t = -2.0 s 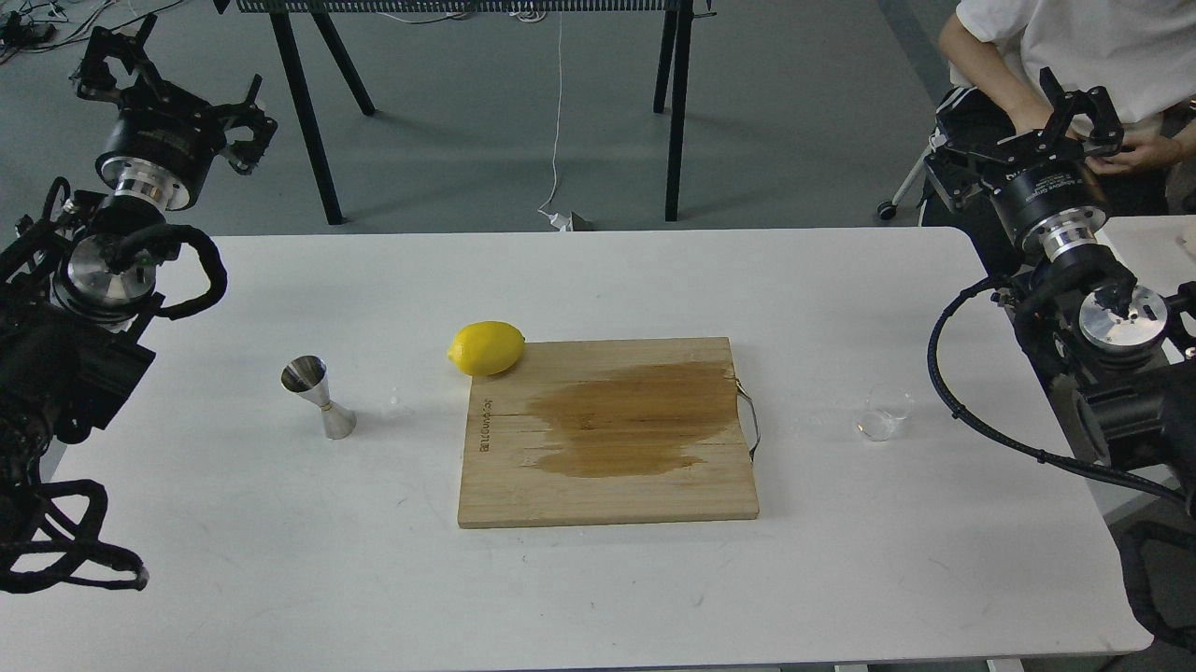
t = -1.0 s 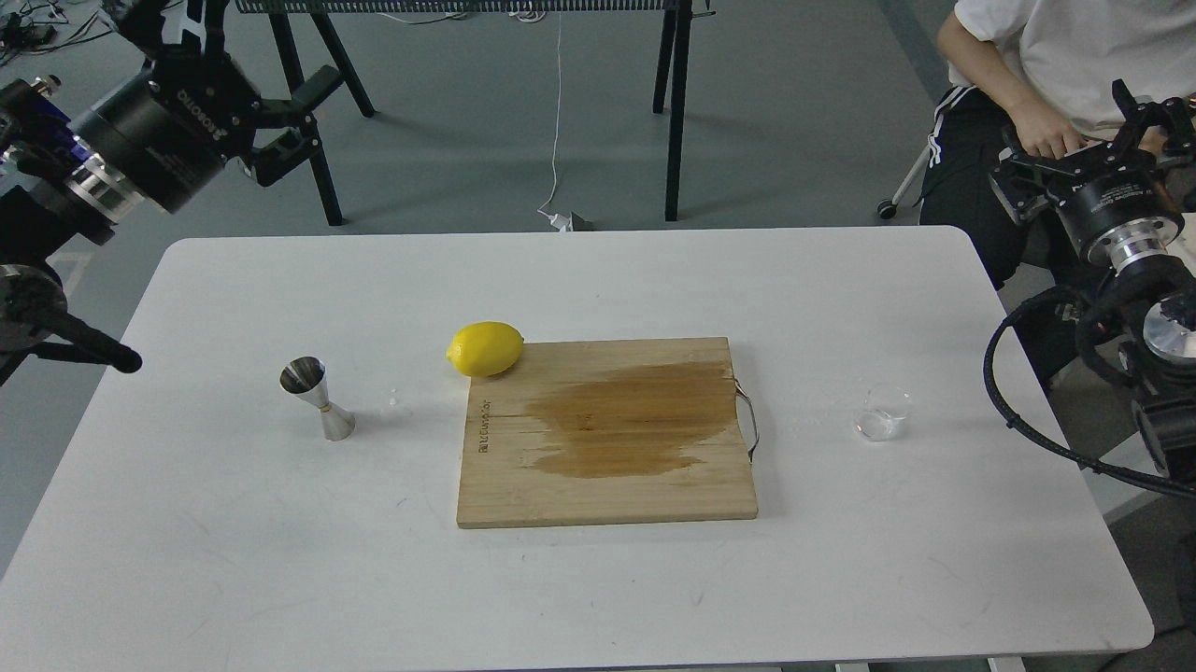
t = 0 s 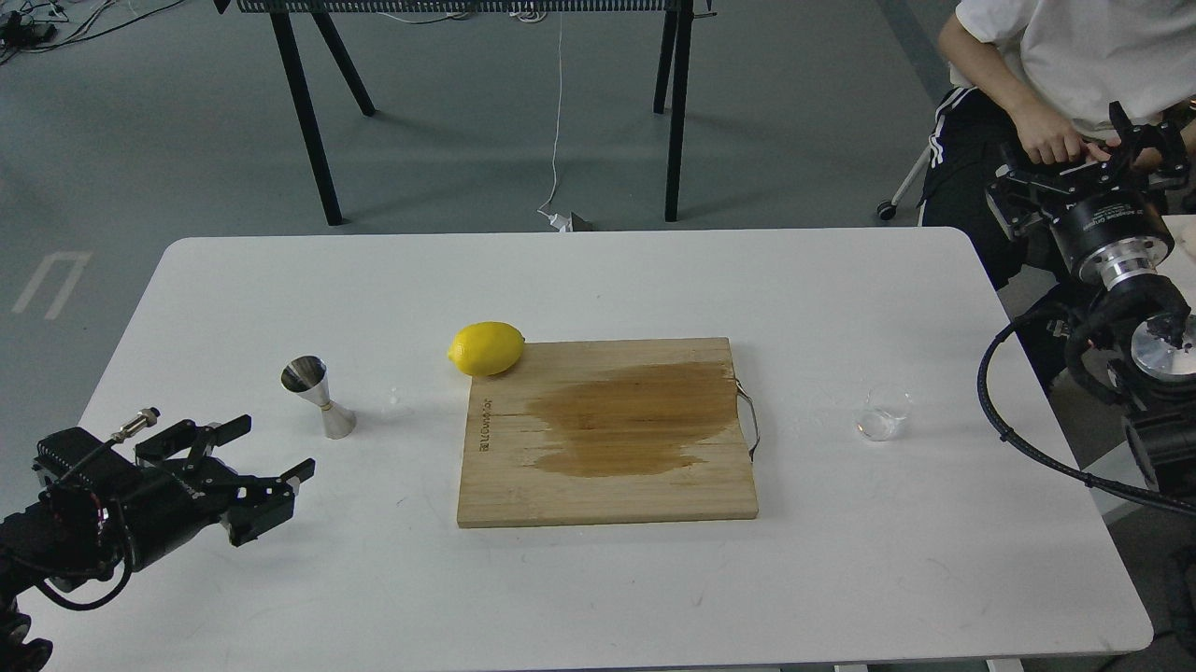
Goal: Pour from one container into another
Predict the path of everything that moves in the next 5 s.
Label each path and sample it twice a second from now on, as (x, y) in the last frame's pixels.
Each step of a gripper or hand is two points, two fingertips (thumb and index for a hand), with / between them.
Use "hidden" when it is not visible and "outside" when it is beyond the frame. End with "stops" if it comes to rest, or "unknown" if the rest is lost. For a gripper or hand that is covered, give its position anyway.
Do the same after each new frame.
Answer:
steel jigger: (318, 396) (318, 396) (318, 396) (318, 396) (322, 391) (322, 304) (463, 235) (581, 314) (626, 359) (629, 377) (622, 381)
robot's left gripper: (309, 471)/(252, 430) (345, 458)/(290, 427) (350, 415)/(305, 393) (352, 403)/(317, 387) (344, 396)/(335, 393) (333, 329)/(326, 325) (514, 232)/(510, 229) (620, 333)/(616, 329) (639, 373)/(634, 368) (643, 391)/(634, 381) (637, 395)/(626, 382)
robot's right gripper: (1113, 108)/(1012, 145) (1092, 133)/(996, 168) (1087, 139)/(992, 175) (1097, 141)/(1000, 177) (1095, 141)/(999, 177) (1105, 137)/(1008, 173) (1162, 147)/(1058, 184) (1169, 155)/(1065, 191) stops

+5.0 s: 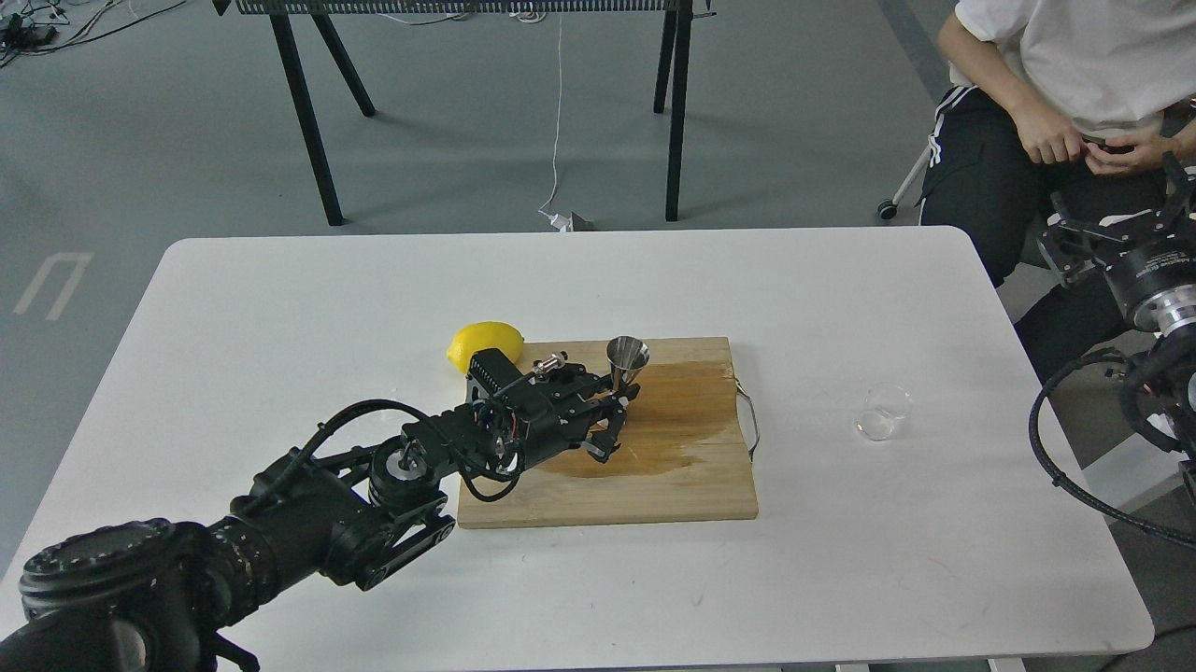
human hand on the left: (1084, 136)/(1078, 155) (1084, 136)/(1078, 155) (1084, 136)/(1078, 155) (1084, 136)/(1078, 155) (1084, 136)/(1078, 155) (1096, 105)/(1098, 122) (1133, 10)/(1158, 18) outside outside outside (1179, 73)/(1185, 90)
human hand on the right: (1104, 140)/(1086, 146) (1104, 140)/(1086, 146) (1104, 140)/(1086, 146) (1104, 140)/(1086, 146) (1104, 140)/(1086, 146) (1102, 143)/(1084, 149) (1096, 152)/(1080, 161) (1085, 159)/(1072, 167) (1081, 161)/(1068, 167) (1081, 158)/(1068, 165) (1082, 144)/(1069, 157)
robot's left gripper: (637, 395)/(626, 382) (641, 401)/(616, 374) (662, 410)/(626, 369) (619, 406)/(581, 362) (550, 389)/(509, 344) (437, 196)/(395, 200) (244, 88)/(307, 159) (98, 74)/(211, 119) (89, 67)/(203, 112) stops
robot's right gripper: (1167, 157)/(1064, 193) (1168, 157)/(1064, 193) (1168, 157)/(1064, 193) (1170, 157)/(1067, 193) (1176, 163)/(1072, 199) (1178, 166)/(1075, 203) (1118, 210)/(1020, 244) (1048, 310)/(957, 329) (1000, 388)/(920, 399) (962, 417)/(887, 434) (930, 423)/(859, 437)

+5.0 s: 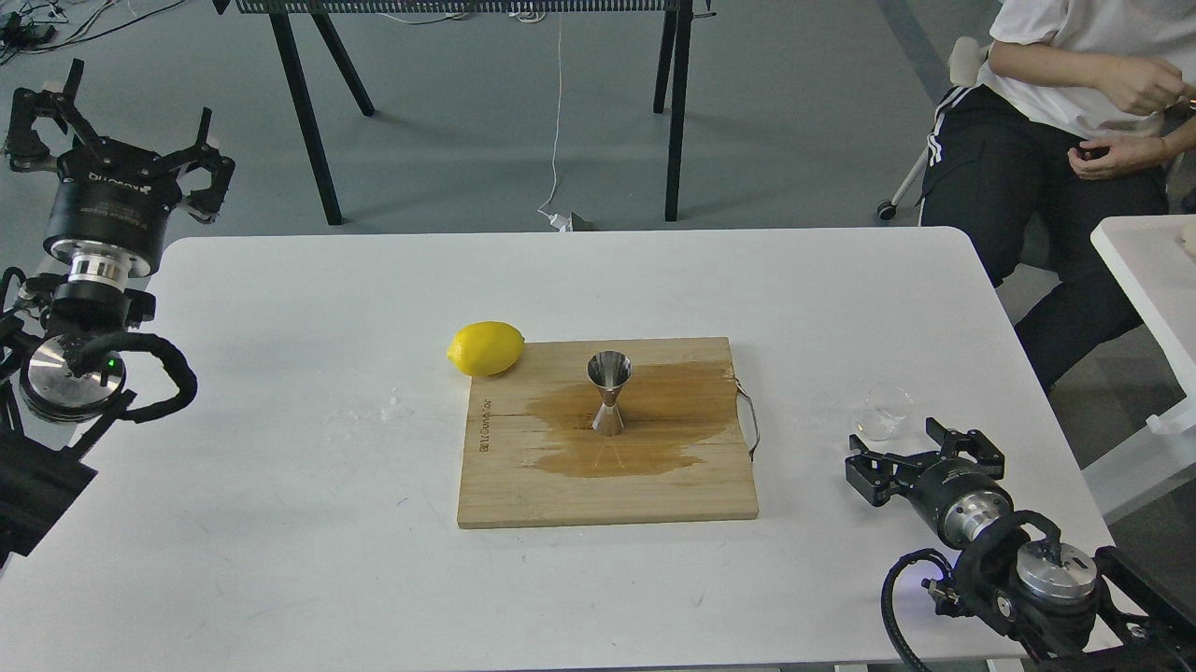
small clear glass cup: (884, 414) (884, 414) (884, 414) (882, 409) (864, 367) (795, 317) (707, 299) (661, 301) (639, 308) (618, 325) (615, 316)
human hand on the left: (1179, 73)/(1185, 90) (1144, 147)/(1148, 168) (1151, 134)/(1149, 159) (1149, 147)/(1149, 168) (1148, 152)/(1146, 173) stops
human hand on the right: (1082, 144)/(1069, 157) (1080, 151)/(1065, 164) (1075, 147)/(1060, 164) (1071, 157)/(1056, 170) stops
robot's left gripper: (86, 69)/(200, 113) (84, 67)/(199, 112) (85, 68)/(200, 113) (81, 67)/(197, 112) (77, 66)/(193, 110) (66, 64)/(183, 109) (62, 69)/(180, 114) (60, 69)/(178, 114) (60, 72)/(177, 117) stops
robot's right gripper: (929, 423)/(859, 437) (914, 410)/(852, 422) (910, 405)/(856, 415) (882, 399)/(864, 402) (857, 365)/(839, 369) (796, 280)/(780, 290) (703, 275)/(690, 290) (654, 270)/(645, 287) (641, 280)/(635, 298) (618, 296)/(615, 314) (616, 281)/(613, 299)

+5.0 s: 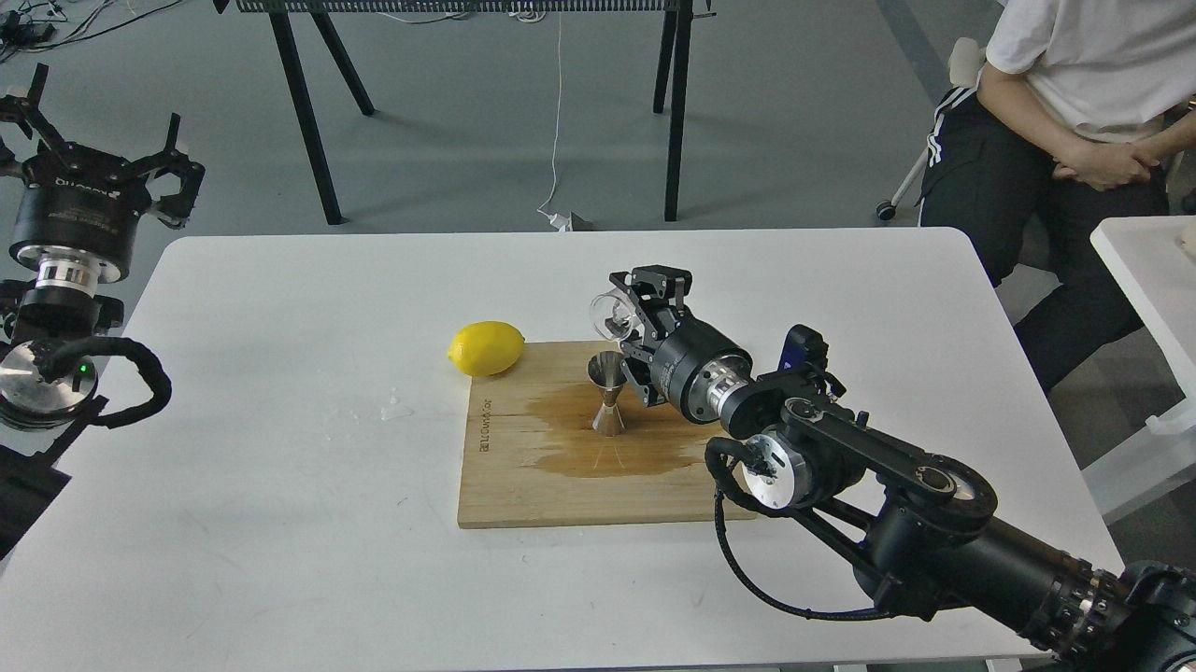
robot's right gripper: (615, 283)/(613, 301) (609, 288)/(608, 306) (611, 298)/(613, 314) (614, 292)/(616, 309) (612, 300)/(616, 316) (620, 292)/(624, 308) (619, 294)/(625, 308) (602, 290)/(609, 304) stops

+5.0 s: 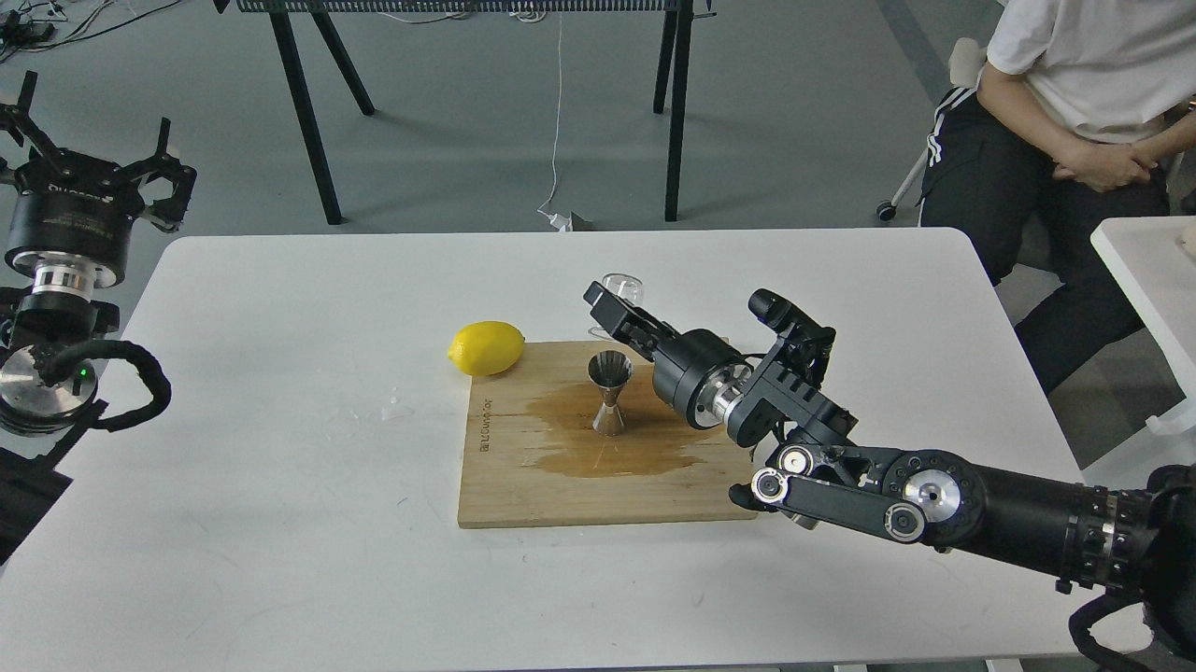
small clear glass cup: (615, 306) (633, 293) (719, 319) (805, 346) (867, 379) (867, 383) (857, 381) (856, 385) stops
robot's left gripper: (39, 81)/(158, 122) (39, 81)/(158, 122) (47, 83)/(165, 124) (57, 85)/(173, 127) (62, 88)/(177, 129) (64, 91)/(179, 132) stops
robot's right gripper: (597, 292)/(609, 299) (613, 271)/(622, 283) (753, 249)/(746, 269) (849, 329)/(830, 339) (864, 368)/(844, 374) (866, 372)/(842, 379) (860, 376)/(829, 385) (860, 374)/(822, 386) (851, 380)/(827, 388) (871, 380)/(817, 397) (869, 381)/(822, 395)

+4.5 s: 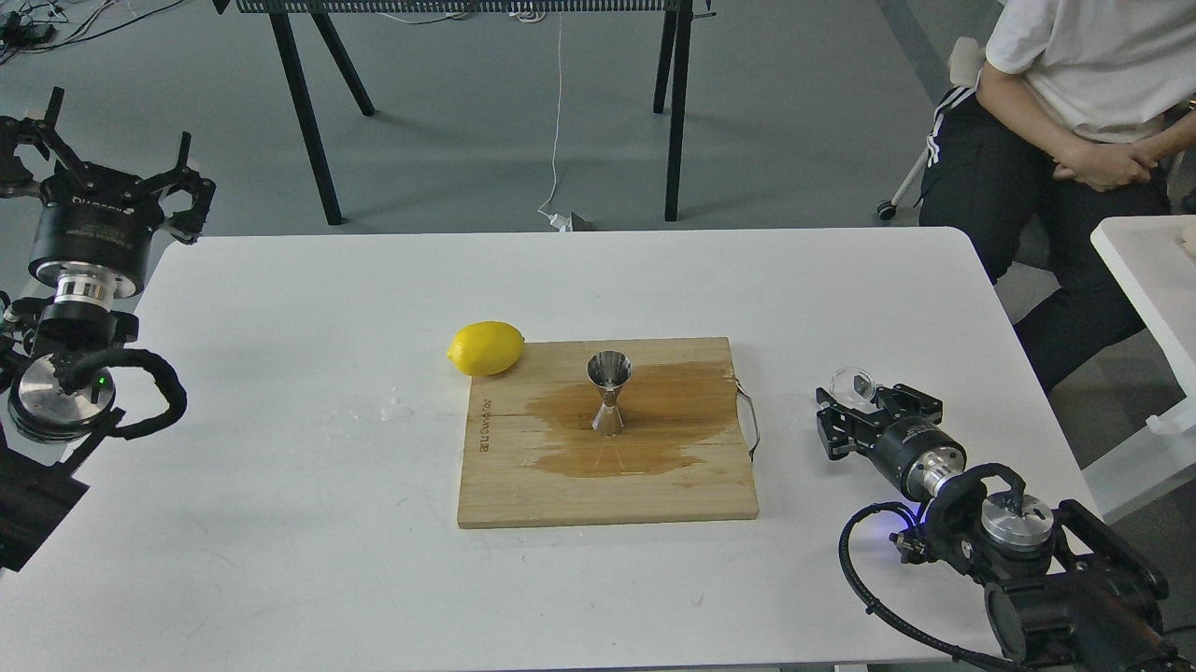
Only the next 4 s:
robot's right gripper: (871, 380)/(817, 397) (869, 381)/(822, 396) (872, 380)/(822, 395) (872, 373)/(823, 389) (884, 380)/(821, 399) (881, 367)/(817, 388) (923, 252)/(850, 288) (1055, 126)/(962, 173) unknown

